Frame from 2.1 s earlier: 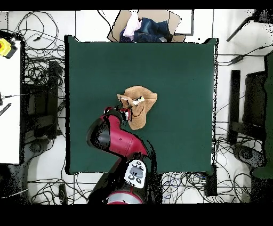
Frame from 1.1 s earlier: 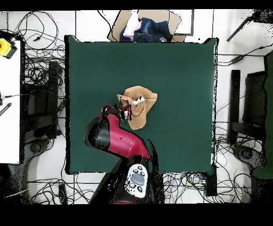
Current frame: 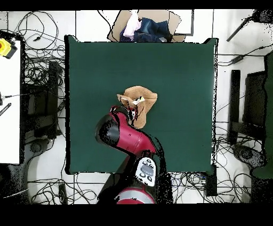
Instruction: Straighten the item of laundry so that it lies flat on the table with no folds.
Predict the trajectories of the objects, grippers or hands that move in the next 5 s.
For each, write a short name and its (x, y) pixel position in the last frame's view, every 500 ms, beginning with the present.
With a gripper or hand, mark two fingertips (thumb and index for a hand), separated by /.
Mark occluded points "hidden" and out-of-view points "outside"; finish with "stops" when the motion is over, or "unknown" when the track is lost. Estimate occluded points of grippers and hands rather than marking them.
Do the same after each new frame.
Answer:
gripper: (126, 105)/(134, 106) (128, 106)/(135, 106) (132, 102)/(140, 103) (133, 101)/(140, 102) (123, 100)/(131, 101) (122, 93)/(131, 93) (123, 86)/(131, 87) (126, 81)/(134, 82) (130, 81)/(138, 81) (132, 82)/(140, 83) (132, 84)/(140, 85)

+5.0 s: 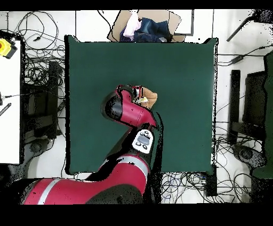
tan towel with white label: (137, 105) (137, 105) (137, 105) (136, 106) (134, 107) (134, 107) (132, 111) (130, 114) (129, 115) (127, 117) (121, 125)
gripper: (132, 84)/(140, 85) (133, 86)/(140, 87) (131, 95)/(138, 96) (127, 101)/(134, 101) (124, 103)/(132, 103) (123, 103)/(130, 103) (120, 110)/(127, 110) (118, 117)/(125, 117) (117, 119)/(124, 119) (115, 122)/(123, 122) (108, 140)/(116, 140)

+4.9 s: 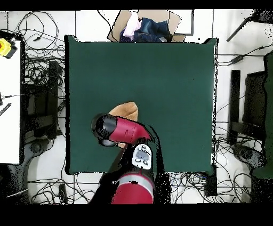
tan towel with white label: (122, 124) (121, 129) (121, 131) (122, 131) (123, 132) stops
gripper: (108, 137)/(116, 136) (112, 147)/(121, 148) (120, 147)/(128, 149) (124, 147)/(132, 149) (126, 146)/(134, 149) (130, 134)/(137, 137) (134, 119)/(141, 125) (129, 126)/(135, 132) (117, 135)/(122, 142) stops

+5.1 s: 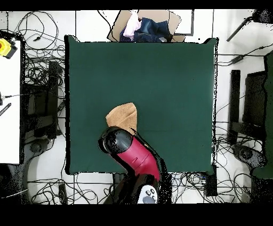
gripper: (116, 135)/(120, 142) (116, 133)/(120, 140) (116, 132)/(120, 139) (115, 132)/(119, 139) (116, 131)/(120, 139) (118, 125)/(121, 132) (111, 120)/(115, 127) (108, 123)/(112, 130) (107, 124)/(110, 131) (103, 127)/(107, 133) (107, 127)/(111, 134)

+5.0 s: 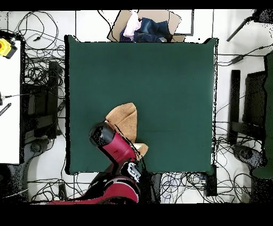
tan towel with white label: (125, 133) (125, 133) (125, 133) (127, 133) (129, 137) (129, 140) (129, 142) (129, 140) (130, 139) stops
dark blue jeans: (152, 31) (152, 31) (152, 31) (152, 31) (152, 31) (152, 31) (153, 31) (154, 31) (154, 31) (155, 30) (164, 27)
plain tan cloth: hidden hidden hidden hidden hidden hidden hidden hidden hidden (145, 40) (140, 25)
human hand: outside outside outside outside (140, 18)/(136, 21) (147, 42)/(143, 45) (147, 44)/(143, 48) (146, 42)/(142, 47) (145, 41)/(141, 45) (147, 35)/(144, 38) outside
gripper: (108, 127)/(112, 133) (111, 126)/(114, 133) (112, 127)/(115, 132) (115, 131)/(115, 131) (117, 139)/(117, 139) (121, 149)/(121, 149) (120, 155)/(120, 155) (128, 147)/(128, 147) (132, 142)/(132, 142) (133, 137)/(133, 137) (142, 130)/(142, 130)

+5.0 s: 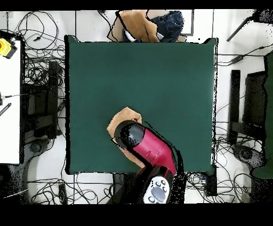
gripper: (142, 130)/(142, 130) (151, 122)/(151, 122) (159, 120)/(159, 120) (159, 112)/(164, 119) (152, 111)/(157, 117) (144, 110)/(148, 117) (136, 111)/(140, 117) (134, 116)/(139, 122) (133, 117)/(138, 123) (133, 118)/(138, 124) (133, 123)/(138, 128)

